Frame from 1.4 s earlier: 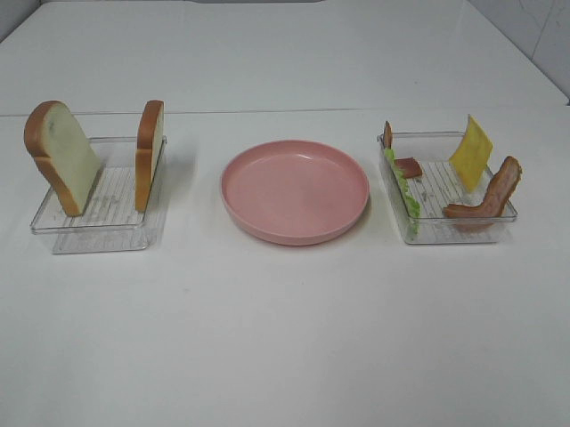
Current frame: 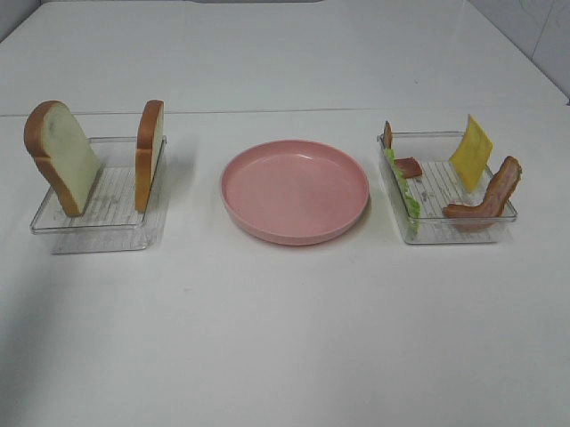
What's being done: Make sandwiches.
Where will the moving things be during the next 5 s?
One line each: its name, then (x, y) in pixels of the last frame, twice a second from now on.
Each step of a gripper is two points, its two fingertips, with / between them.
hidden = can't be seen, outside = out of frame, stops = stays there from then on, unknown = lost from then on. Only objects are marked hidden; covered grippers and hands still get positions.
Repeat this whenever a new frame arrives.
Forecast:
bread slice: (150, 156) (150, 156) (150, 156) (150, 156) (150, 156) (142, 160) (141, 134) (199, 99) (281, 133) (321, 163) (321, 173)
left gripper: outside outside (99, 123)/(180, 131) (107, 139)/(186, 147) (121, 155)/(183, 163) (130, 153)/(152, 159) (127, 126)/(151, 132) (182, 95)/(205, 96) (266, 130)/(287, 129) (306, 159)/(327, 158) (306, 169)/(326, 168)

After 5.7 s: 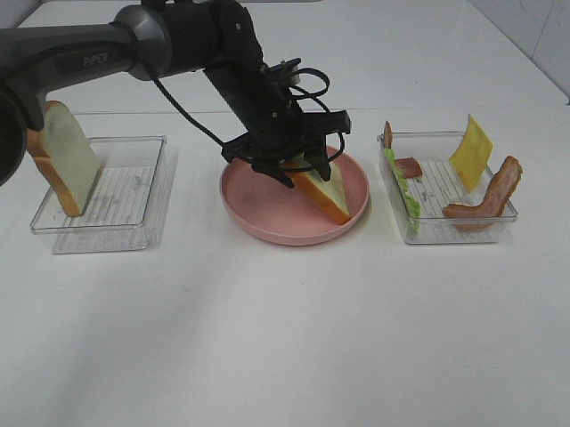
bread slice: (317, 184) (298, 184) (288, 191) stops
left gripper: (292, 187)/(327, 180) (248, 155)/(311, 156) (195, 77)/(270, 89) outside outside outside outside outside outside outside outside

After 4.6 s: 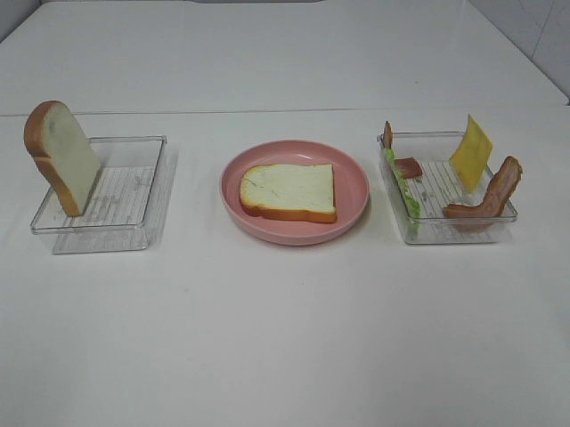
green lettuce leaf: (402, 186) (402, 186) (402, 186) (402, 186) (403, 186) (405, 187) (407, 181) (395, 164) (327, 115) (274, 136) (273, 164)
right gripper: outside outside outside (356, 191)/(427, 182) (374, 198)/(418, 191) (388, 198)/(410, 194) (398, 190)/(411, 187) (394, 170)/(400, 168) (330, 120)/(337, 120) (274, 137)/(279, 139) (277, 165)/(283, 166)

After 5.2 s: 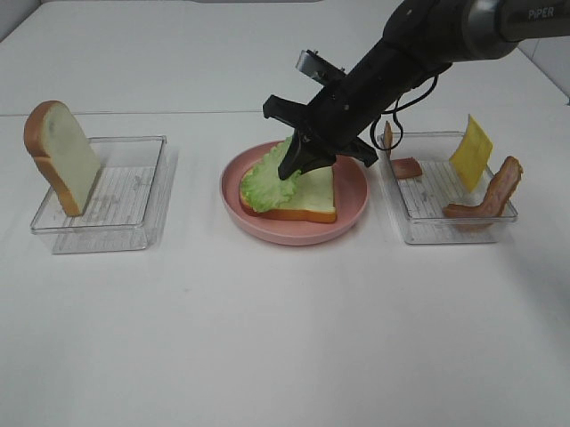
green lettuce leaf: (273, 176) (281, 185) (285, 189) stops
right gripper: (281, 178)/(288, 179) (273, 173)/(309, 181) (296, 119)/(355, 124) (316, 95)/(386, 98) (330, 114)/(395, 118) (344, 133)/(405, 138) (354, 138)/(410, 141) (358, 141)/(406, 144) (366, 141)/(397, 141) (381, 145)/(393, 145) (387, 144)/(394, 143)

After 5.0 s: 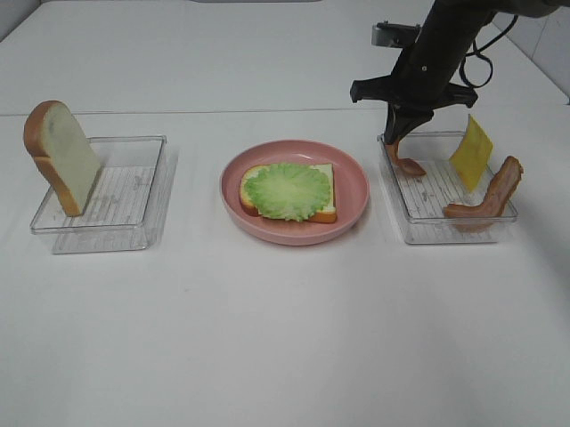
flat brown bacon strip: (401, 155) (391, 84) (256, 132) (264, 153) (273, 173) (277, 179) (284, 186) stops
right gripper: (387, 144)/(394, 143) (387, 60)/(394, 60) (252, 108)/(258, 109) (271, 133)/(277, 133) (290, 157)/(297, 157) (296, 164)/(301, 163) (279, 149)/(344, 134) (372, 119)/(451, 104) (429, 145)/(508, 141) (459, 172)/(537, 175) (463, 188)/(519, 189)

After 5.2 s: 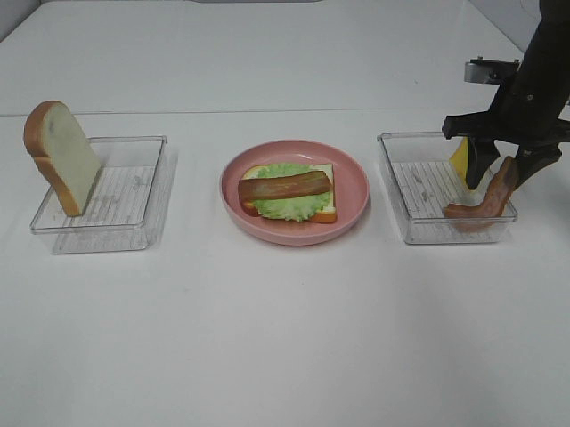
wavy reddish bacon strip: (490, 197) (489, 197) (488, 195) (469, 168) (420, 115) (326, 116) (264, 144) (265, 161) (281, 174) (293, 182) (302, 186)
right gripper: (472, 189)/(511, 188) (483, 189)/(509, 188) (500, 184)/(508, 183) (483, 153)/(489, 153) (431, 96)/(437, 97) (331, 98)/(337, 99) (262, 127)/(269, 128) (266, 148)/(272, 148) (290, 168)/(296, 167) (299, 175)/(325, 169) (298, 173)/(351, 161)

